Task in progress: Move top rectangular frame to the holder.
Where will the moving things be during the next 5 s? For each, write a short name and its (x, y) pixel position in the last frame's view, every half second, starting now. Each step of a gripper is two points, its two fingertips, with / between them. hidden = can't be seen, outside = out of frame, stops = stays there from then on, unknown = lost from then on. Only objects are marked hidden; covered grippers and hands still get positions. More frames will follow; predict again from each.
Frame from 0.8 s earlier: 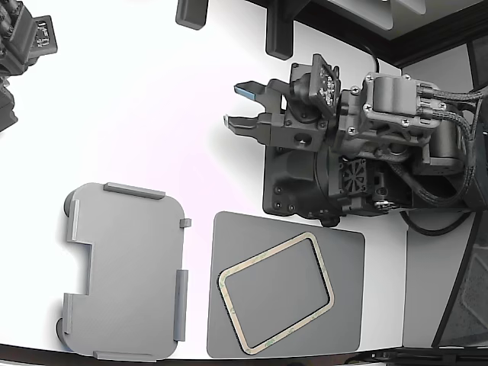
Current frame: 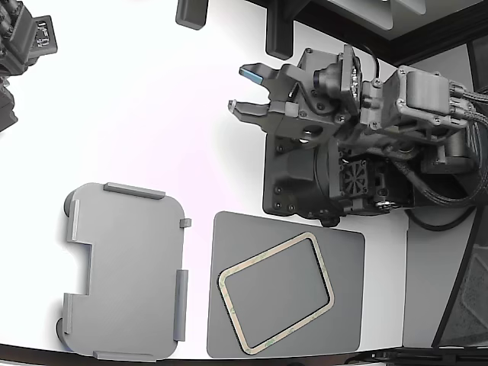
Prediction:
beige rectangular frame: (277, 292) (277, 292) (277, 292) (277, 292) (277, 292) (277, 292) (277, 292) (277, 292) (258, 295) (210, 303) (162, 301)
right gripper: (240, 71)/(230, 105) (242, 181)/(242, 222) (261, 231)/(265, 265) (259, 249)/(266, 280) (247, 250)/(255, 280) (240, 253)/(249, 280) (237, 255)/(246, 279) (237, 259)/(243, 275) (232, 261)/(234, 267) (217, 253)/(216, 259) (198, 251)/(196, 256)

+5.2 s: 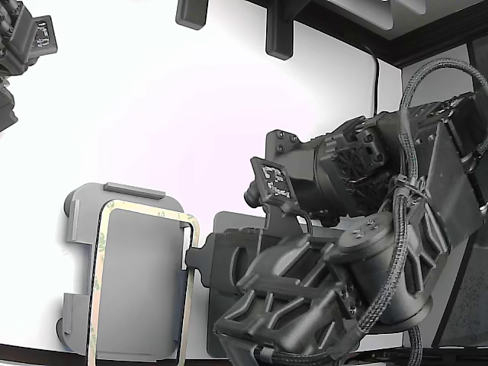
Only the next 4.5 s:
beige rectangular frame: (143, 294) (134, 274) (131, 274) (131, 268) (132, 270) (131, 270) (129, 271) stops
right gripper: (188, 253)/(186, 258) (181, 236)/(178, 241) (176, 239)/(174, 243) (175, 233)/(173, 239) (175, 236)/(173, 241) (175, 236)/(172, 241) (174, 236)/(172, 242) (173, 237)/(171, 242) (168, 223)/(165, 238) (203, 134)/(187, 157)

